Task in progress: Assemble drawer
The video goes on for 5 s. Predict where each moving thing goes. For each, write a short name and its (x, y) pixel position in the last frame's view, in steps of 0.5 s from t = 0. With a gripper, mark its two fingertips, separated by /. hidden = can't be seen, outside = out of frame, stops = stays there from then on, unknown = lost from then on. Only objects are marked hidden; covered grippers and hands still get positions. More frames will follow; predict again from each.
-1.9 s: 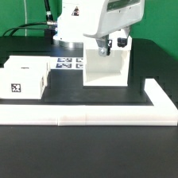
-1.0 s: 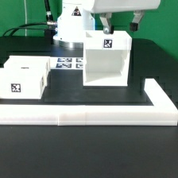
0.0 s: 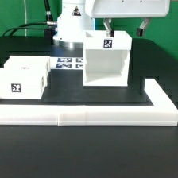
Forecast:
white drawer housing: (107, 58) (107, 58) (107, 58) (107, 58) (107, 59) (111, 67) (113, 75) (113, 76) (114, 74) (118, 73) (125, 72)
gripper: (113, 36)/(138, 35) (112, 37)/(137, 37) (115, 41)/(136, 41) (125, 41)/(128, 41) (126, 41)/(127, 41) (132, 47)/(134, 47) (136, 58)/(138, 58) (139, 58)/(140, 58) (138, 58)/(140, 59) (138, 57)/(139, 57) (137, 58)/(138, 58)

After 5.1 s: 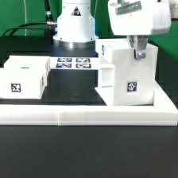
white drawer housing: (126, 72) (133, 76) (138, 79) stops
gripper: (137, 58)/(139, 58) (145, 65)/(146, 65) (148, 70)/(149, 70) (144, 66)/(156, 72) (143, 64)/(158, 71) (128, 52)/(151, 54) (114, 42)/(147, 40) (97, 41)/(134, 35) (53, 52)/(87, 47) (52, 53)/(85, 49) (41, 64)/(70, 62)

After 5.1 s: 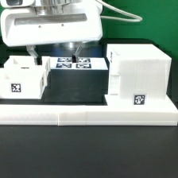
white drawer tray: (21, 83) (21, 83) (21, 83) (21, 83) (21, 83) (22, 82) (28, 79) (32, 78) (38, 82) (46, 85) (53, 88)
gripper: (41, 64)/(71, 62) (37, 66)/(67, 65) (28, 82)/(55, 81) (28, 85)/(55, 85) (37, 85)/(46, 85) (41, 85)/(43, 85) (50, 80)/(52, 80) (50, 78)/(52, 78) (52, 80)/(53, 79) (52, 81)/(53, 81) (53, 81)/(53, 81)

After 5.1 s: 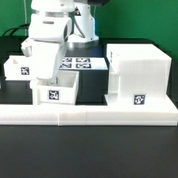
white drawer tray: (55, 89) (63, 90) (71, 92) (77, 93) (85, 95) (88, 97) (88, 97) (95, 97) (98, 97) stops
gripper: (52, 83)/(52, 82) (61, 87)/(61, 86) (63, 88)/(63, 87) (75, 89)/(75, 89) (79, 91)/(79, 90) (79, 91)/(79, 90) (81, 91)/(81, 90) (85, 92)/(85, 91) (86, 91)/(86, 91) (88, 93)/(88, 92) (89, 94)/(89, 87)

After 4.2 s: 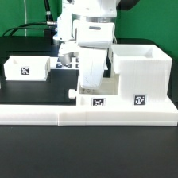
white drawer tray: (98, 97) (98, 98) (98, 98) (98, 98) (98, 98) (99, 98) (105, 97) (110, 97) (114, 98) (126, 98) (134, 97)
gripper: (88, 92)/(88, 91) (88, 93)/(87, 91) (90, 91)/(90, 80) (75, 76)/(77, 66) (58, 86)/(56, 73) (57, 93)/(56, 78) (78, 97)/(78, 81) (78, 98)/(79, 81) (89, 100)/(87, 83) (93, 104)/(90, 86) (105, 103)/(100, 85)

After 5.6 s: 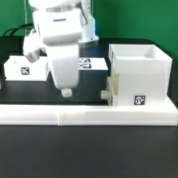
white drawer tray: (27, 68) (27, 68) (26, 68) (25, 68) (25, 68) (25, 68) (25, 68) (25, 68) (23, 68) (23, 68) (33, 65)
gripper: (68, 96)/(64, 80) (45, 74)/(48, 66) (41, 76)/(48, 67) (25, 64)/(45, 59) (24, 64)/(48, 60) (27, 62)/(52, 61) (28, 65)/(52, 65) (30, 70)/(54, 69) (38, 70)/(46, 70) (41, 70)/(43, 70) (49, 67)/(50, 67)

